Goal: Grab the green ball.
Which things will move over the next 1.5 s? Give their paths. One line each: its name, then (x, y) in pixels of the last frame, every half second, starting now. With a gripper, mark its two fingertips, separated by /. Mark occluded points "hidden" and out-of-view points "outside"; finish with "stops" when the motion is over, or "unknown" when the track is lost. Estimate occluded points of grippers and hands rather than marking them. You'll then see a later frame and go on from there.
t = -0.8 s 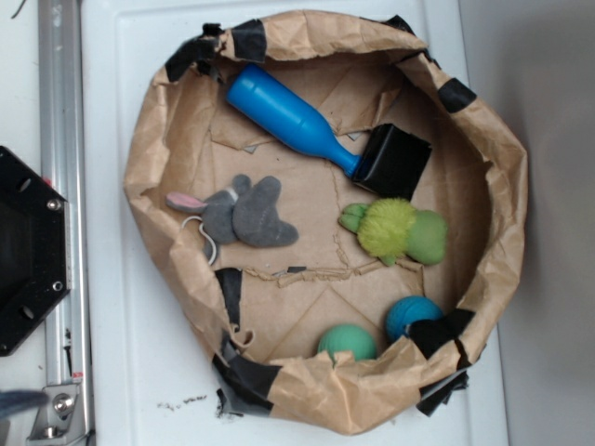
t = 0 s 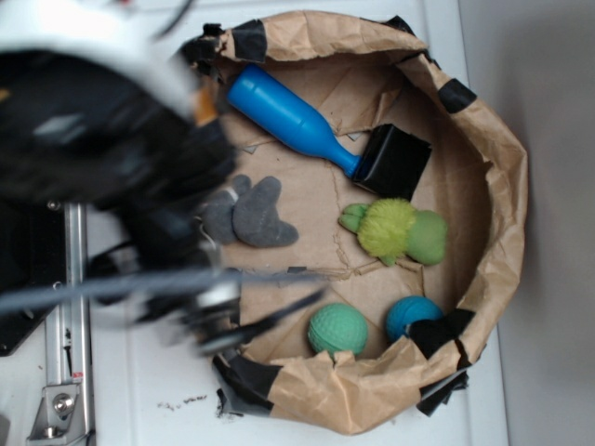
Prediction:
black robot gripper: (125, 209)/(205, 177) (299, 191)/(401, 174) (286, 242)/(381, 232) (272, 292)/(362, 290)

